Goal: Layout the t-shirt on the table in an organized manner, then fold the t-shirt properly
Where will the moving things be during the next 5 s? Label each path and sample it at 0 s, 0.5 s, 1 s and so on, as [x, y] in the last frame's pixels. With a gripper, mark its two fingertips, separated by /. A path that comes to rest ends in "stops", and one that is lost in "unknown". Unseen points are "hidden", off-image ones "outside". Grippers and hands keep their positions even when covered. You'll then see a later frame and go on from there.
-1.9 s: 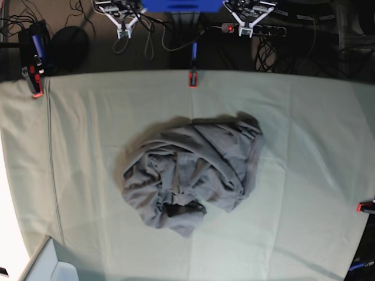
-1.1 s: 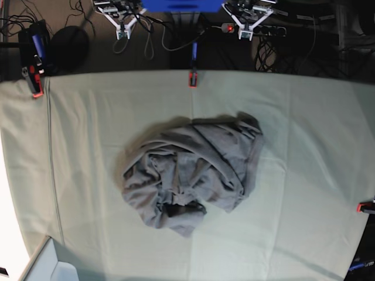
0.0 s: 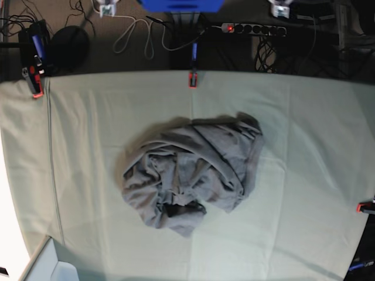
grey t-shirt: [193, 172] [193, 172] [193, 172] [193, 172] [210, 167] [232, 162] [253, 156] [253, 155] [253, 155] [255, 156] [259, 162]
robot's left gripper: outside [303, 47]/[303, 47] [318, 104]/[301, 109] [280, 138]/[265, 145] [256, 141]/[242, 146] [317, 147]/[316, 148] [357, 117]/[356, 118] [362, 101]/[354, 118] [304, 147]/[291, 164] [280, 145]/[267, 160] [278, 162]/[278, 162]
robot's right gripper: outside [103, 40]/[101, 41] [106, 67]/[96, 68] [110, 71]/[91, 72] [110, 76]/[91, 78] [116, 82]/[97, 84] [192, 124]/[172, 134] [210, 141]/[187, 156] [205, 121]/[182, 136] [199, 113]/[176, 127] [198, 110]/[176, 124]

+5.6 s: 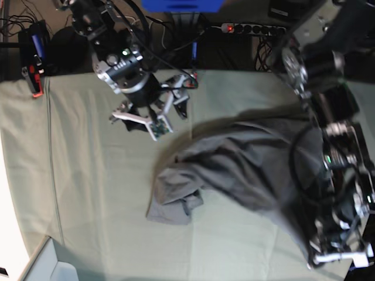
grey t-shirt: [264, 169] [270, 184] [271, 184] [270, 180] [270, 179] [270, 179] [270, 179] [269, 178] [266, 178] [264, 178] [263, 179]
robot's left gripper: [313, 257]/[313, 258] outside [341, 262]/[325, 280] [360, 119]/[346, 135] [350, 105]/[339, 122] [353, 120]/[353, 121] [356, 120]/[355, 121] [358, 119]/[357, 120] outside [373, 150]/[372, 151] outside
robot's right gripper: [184, 118]/[160, 130] [169, 106]/[146, 117] [171, 105]/[147, 115] [172, 110]/[149, 120] [173, 129]/[149, 139] [169, 157]/[148, 167] [181, 158]/[160, 168] [174, 167]/[173, 168] [151, 183]/[149, 184] [134, 188]/[132, 189] [144, 200]/[121, 205]

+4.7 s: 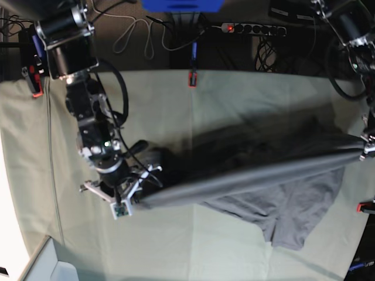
grey t-shirt: [262, 177] [264, 179] [265, 182] [265, 183] [266, 183] [267, 179] [268, 171] [269, 163] [266, 156] stops
robot's left gripper: [371, 153]/[371, 153] outside [368, 144]/[357, 161] [328, 129]/[316, 145] [315, 134]/[314, 134] [351, 135]/[350, 136] [365, 132]/[364, 133] outside outside outside outside
robot's right gripper: [134, 200]/[130, 201] [148, 166]/[124, 172] [164, 149]/[141, 154] [164, 151]/[142, 156] [165, 148]/[143, 153] [169, 160]/[146, 164] [144, 159]/[142, 160] [133, 129]/[131, 129] [136, 114]/[114, 116] [141, 124]/[118, 126] [159, 124]/[137, 129]

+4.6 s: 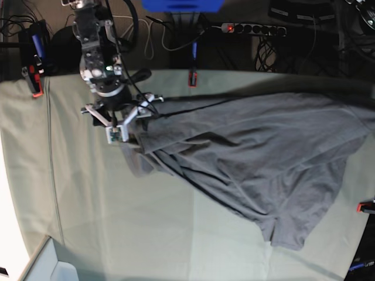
grey t-shirt: [265, 154] [265, 153] [266, 151] [266, 149] [240, 192] [214, 235] [187, 277] [185, 239] [182, 199] [200, 188] [210, 193]
robot's left gripper: outside outside outside outside outside [373, 280]/outside outside [318, 267]/[317, 267] [321, 138]/[320, 138] [372, 198]/[363, 204] [347, 92]/[334, 113]
robot's right gripper: [144, 127]/[122, 130] [160, 127]/[137, 132] [153, 127]/[146, 129] [125, 117]/[123, 117] [109, 148]/[107, 148] [81, 270]/[78, 270] outside [47, 227]/[45, 227] [71, 123]/[69, 124] [145, 85]/[143, 85] [218, 94]/[216, 95]

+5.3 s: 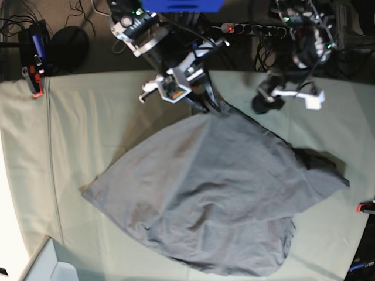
grey t-shirt: [215, 196] [216, 194] [216, 191] [227, 185] [263, 176] [292, 173] [291, 174] [291, 174] [291, 174] [291, 174] [291, 171]
robot's left gripper: [276, 89]/[261, 107] [261, 97]/[244, 114] [236, 114]/[221, 130] [261, 118]/[261, 118] [350, 154]/[350, 155] outside outside [368, 71]/[367, 87] outside/[374, 104] [366, 97]/[362, 114] [356, 104]/[352, 121]
robot's right gripper: [219, 107]/[216, 108] [208, 111]/[192, 121] [163, 124]/[146, 131] [112, 188]/[96, 191] [121, 177]/[107, 179] [139, 159]/[123, 163] [146, 160]/[130, 165] [168, 172]/[151, 178] [216, 164]/[195, 172] [222, 157]/[203, 166] [239, 132]/[222, 145]

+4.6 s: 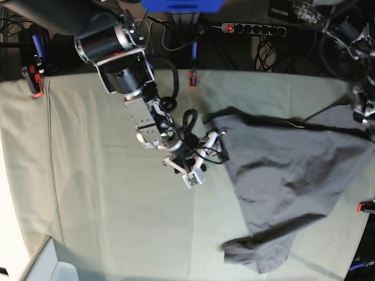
grey t-shirt: [291, 174] [291, 171] [290, 167] [290, 165] [291, 164] [292, 162] [292, 162] [292, 162] [277, 160] [255, 158] [231, 149]
robot's left gripper: [364, 101]/[360, 117] [356, 105]/[352, 121] [356, 107]/[352, 124] [364, 108]/[361, 125] [365, 107]/[362, 124] [364, 102]/[361, 118] [364, 99]/[361, 115] [364, 100]/[361, 116] [364, 99]/[361, 116] [373, 109]/[368, 126] [374, 118]/[371, 135]
robot's right gripper: [223, 154]/[204, 163] [241, 131]/[224, 143] [236, 106]/[235, 107] [260, 70]/[259, 71] [253, 64]/[237, 84] [239, 131]/[220, 143] [239, 134]/[221, 146] [251, 118]/[237, 133] [247, 134]/[246, 134] [159, 152]/[158, 152] [108, 118]/[107, 118]

